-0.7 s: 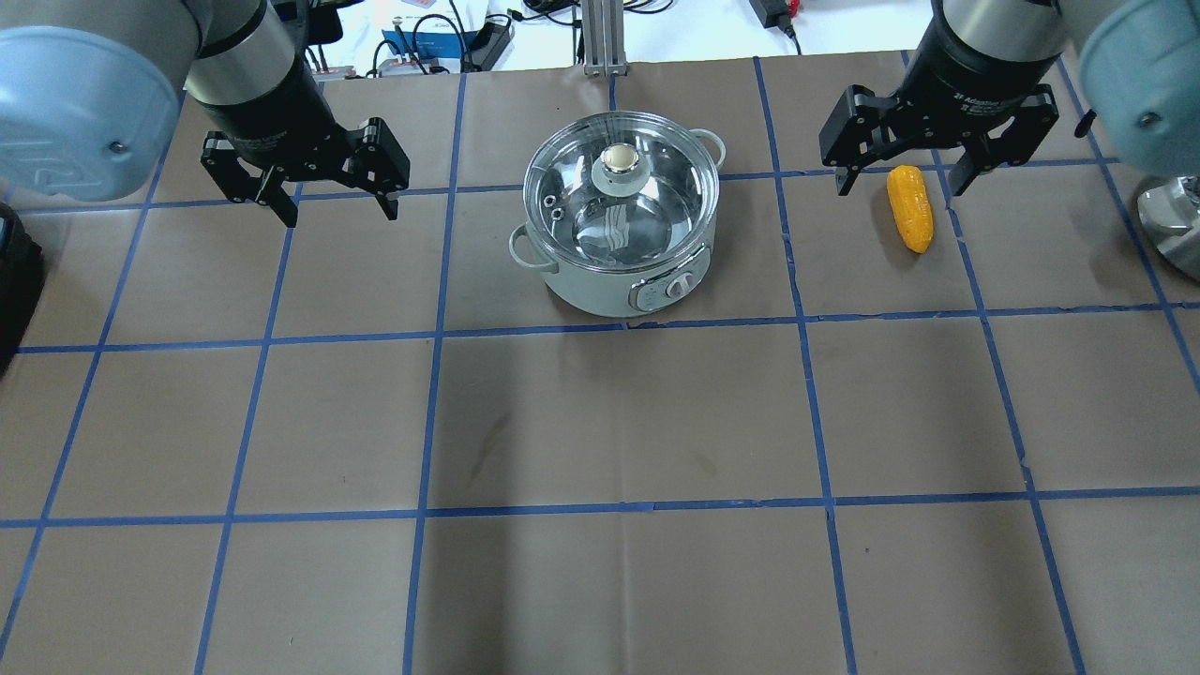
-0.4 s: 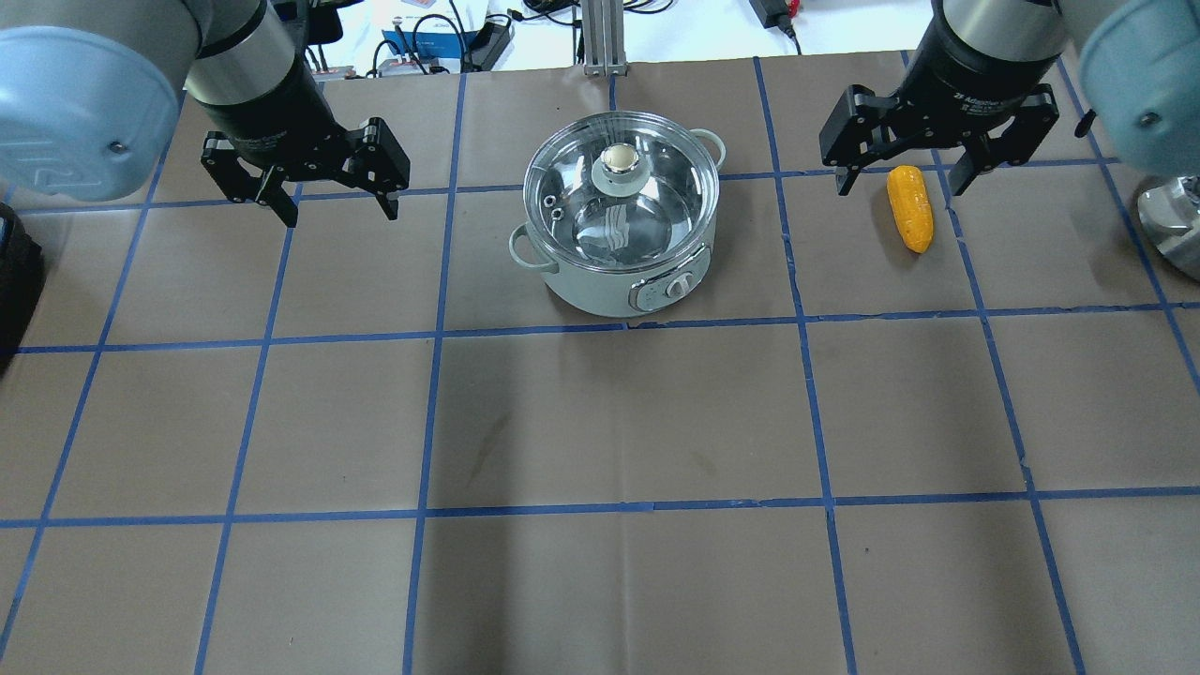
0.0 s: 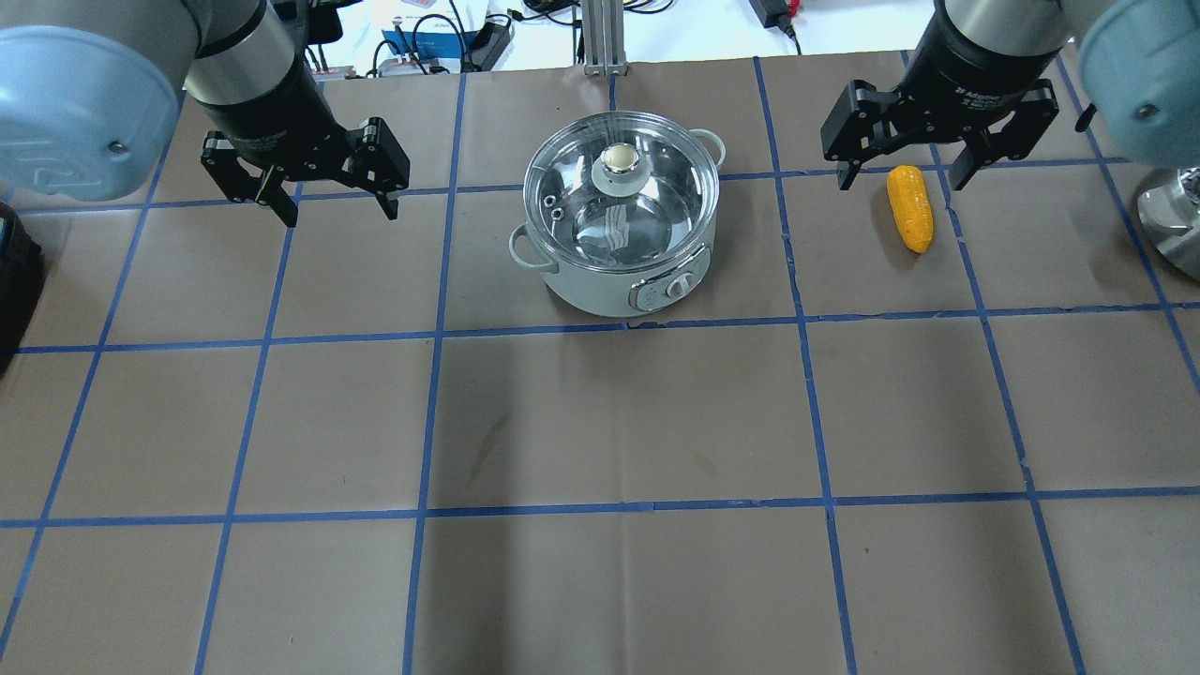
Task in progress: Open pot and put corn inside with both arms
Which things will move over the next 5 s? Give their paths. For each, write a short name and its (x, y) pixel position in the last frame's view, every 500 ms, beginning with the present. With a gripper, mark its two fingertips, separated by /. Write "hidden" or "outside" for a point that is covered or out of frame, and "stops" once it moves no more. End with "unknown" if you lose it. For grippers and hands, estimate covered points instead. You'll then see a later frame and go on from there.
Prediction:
glass pot lid: (621, 188) (621, 188) (621, 188) (621, 188) (618, 188) (592, 177) (543, 156) (387, 166) (377, 219) (379, 238) (379, 238)
yellow corn cob: (909, 208) (909, 208) (909, 208) (912, 208) (924, 200) (922, 180) (892, 160) (685, 175) (625, 203) stops
robot's left gripper: (300, 220)/(391, 213) (323, 202)/(412, 195) (496, 153)/(577, 144) (568, 155)/(640, 142) (576, 163)/(645, 150) (596, 165)/(633, 159) (518, 122)/(559, 118) (354, 137)/(390, 137) (354, 195)/(385, 197) (337, 196)/(383, 200) (338, 178)/(407, 175)
robot's right gripper: (847, 180)/(949, 180) (869, 134)/(961, 131) (908, 163)/(975, 161) (889, 203)/(943, 202) (903, 202)/(929, 201) (936, 168)/(965, 168) (864, 150)/(896, 151) (656, 170)/(685, 170) (611, 194)/(638, 194) (610, 204)/(646, 204) (602, 166)/(673, 166)

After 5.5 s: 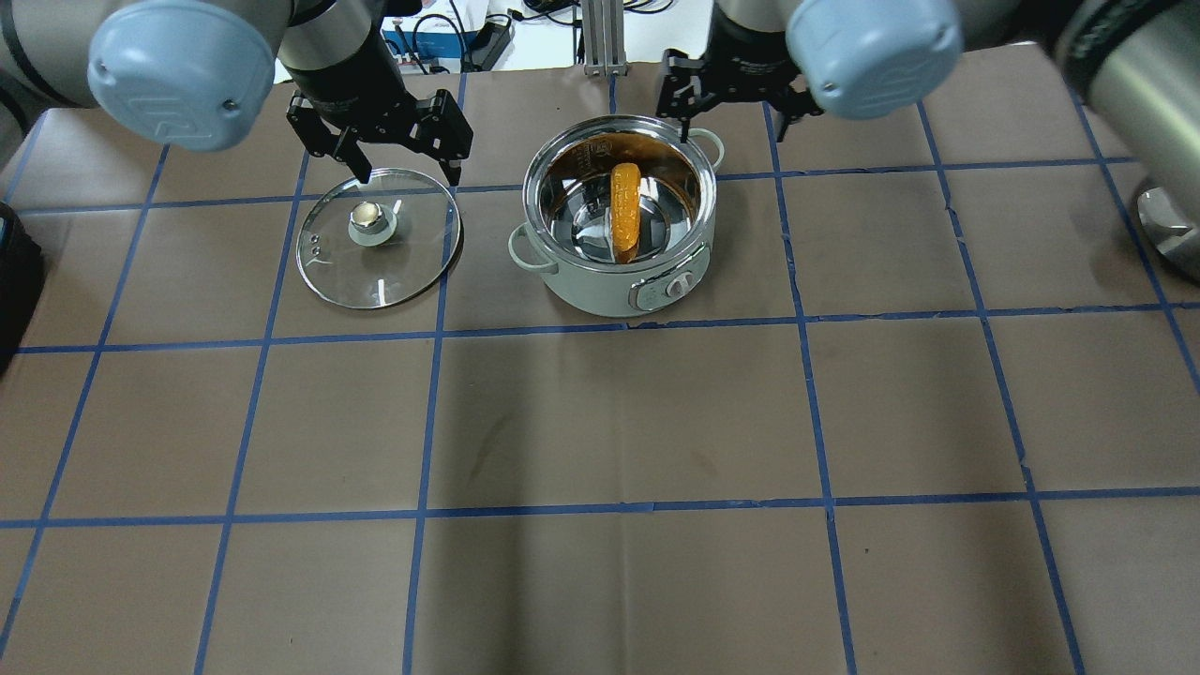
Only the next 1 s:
robot's left gripper: (374, 181)/(456, 183) (340, 183)/(427, 190) (302, 208)/(395, 214)
robot's right gripper: (727, 145)/(817, 143) (841, 239)/(939, 235) (842, 240)/(946, 236)

